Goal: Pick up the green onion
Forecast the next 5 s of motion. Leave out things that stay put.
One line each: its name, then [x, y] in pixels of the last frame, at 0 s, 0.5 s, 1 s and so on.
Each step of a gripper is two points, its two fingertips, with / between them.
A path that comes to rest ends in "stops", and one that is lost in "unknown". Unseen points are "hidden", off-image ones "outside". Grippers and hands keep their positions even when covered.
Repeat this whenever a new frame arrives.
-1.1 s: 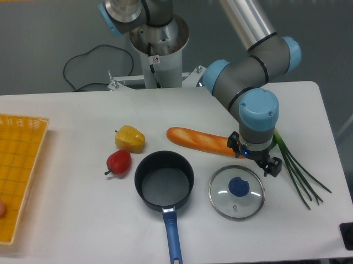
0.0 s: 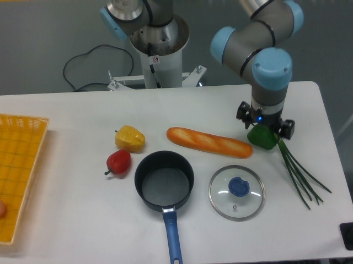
gripper: [279, 140]/[250, 128] [290, 111]/[259, 107] [299, 99]/[269, 104] [292, 102]/[263, 108] [285, 107]/[257, 111] [280, 109]/[256, 112] [277, 111]/[258, 113] [274, 112]/[259, 114] [271, 113]/[261, 114] [268, 113]/[266, 114] [274, 112]/[272, 112]

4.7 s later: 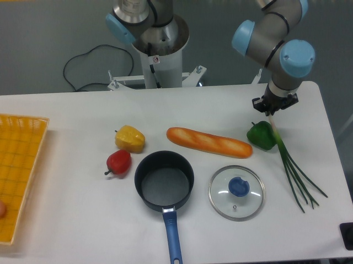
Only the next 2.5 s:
green onion: [291, 164] [290, 162] [290, 159] [276, 161] [246, 167] [216, 173]
gripper: [269, 113]/[268, 113] [276, 110]/[274, 110] [278, 102]/[277, 102] [267, 99]/[266, 99] [242, 117]/[241, 117] [238, 116]/[237, 116]

